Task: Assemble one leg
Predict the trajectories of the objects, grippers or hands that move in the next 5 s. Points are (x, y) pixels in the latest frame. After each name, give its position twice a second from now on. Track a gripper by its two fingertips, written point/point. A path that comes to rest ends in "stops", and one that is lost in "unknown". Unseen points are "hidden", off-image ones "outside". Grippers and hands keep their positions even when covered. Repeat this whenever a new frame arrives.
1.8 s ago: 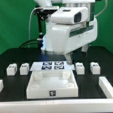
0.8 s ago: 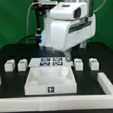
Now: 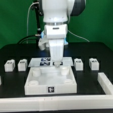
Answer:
white square tabletop: (51, 79) (51, 79) (51, 79) (50, 80) (50, 81) (55, 82) (70, 85) (77, 86) (78, 87) stops
gripper: (58, 66)/(57, 60) (55, 74)/(55, 67) (55, 74)/(55, 69) (55, 72)/(55, 71) (55, 72)/(55, 71) (61, 74)/(61, 73) (77, 77)/(77, 76) (80, 77)/(80, 76) (79, 78)/(79, 76) (80, 81)/(78, 73) (80, 81)/(78, 73)

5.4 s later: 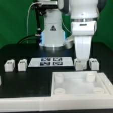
white table leg with tags: (94, 64) (94, 64) (94, 64) (94, 64) (94, 64) (94, 64) (94, 64) (95, 64) (96, 63) (96, 63) (98, 57)
gripper: (85, 67)/(86, 60) (91, 62)/(99, 57) (91, 61)/(106, 58) (91, 62)/(107, 60) (89, 59)/(105, 59) (89, 60)/(105, 60) (88, 62)/(103, 62) (90, 63)/(102, 63) (93, 63)/(99, 63) (93, 63)/(99, 63) (94, 59)/(101, 58)

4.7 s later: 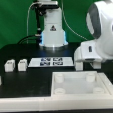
white table leg with tags: (96, 63) (99, 54) (96, 55) (98, 39) (94, 48) (91, 54) (94, 60) (98, 69) (100, 75) (100, 78) (100, 80)
gripper: (93, 63)/(99, 63) (95, 52)/(102, 52) (91, 53)/(99, 52) (93, 36)/(102, 34) (91, 44)/(99, 43) (85, 50)/(95, 49) (88, 54)/(98, 53) (93, 66)/(103, 65) (94, 71)/(104, 70) (94, 74)/(104, 72) (94, 77)/(103, 75)

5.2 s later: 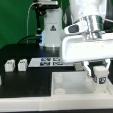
gripper: (94, 77)/(103, 76) (88, 78)/(108, 75) (88, 77)/(109, 75) (88, 72)/(110, 68) (89, 73)/(111, 69) (91, 76)/(112, 71) (97, 75)/(107, 73) (96, 74)/(107, 76) (98, 72)/(104, 77) (98, 72)/(106, 79) (91, 75)/(112, 80)

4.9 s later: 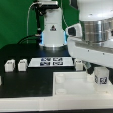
gripper: (92, 74)/(112, 80) (90, 76)/outside (96, 76)/(107, 76) (97, 75)/(105, 78) (98, 74)/(102, 79) (95, 73)/outside (92, 76)/outside (93, 77)/(112, 76) (99, 75)/(109, 78) (100, 76)/(105, 80) (101, 75)/(105, 82)

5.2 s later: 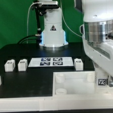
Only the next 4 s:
gripper: (100, 75)/(109, 83) (93, 75)/outside (92, 77)/outside (97, 77)/(108, 78) (97, 76)/(105, 80) (100, 75)/(101, 80) (100, 73)/(102, 84) (103, 65)/(109, 74) (103, 65)/(109, 75)

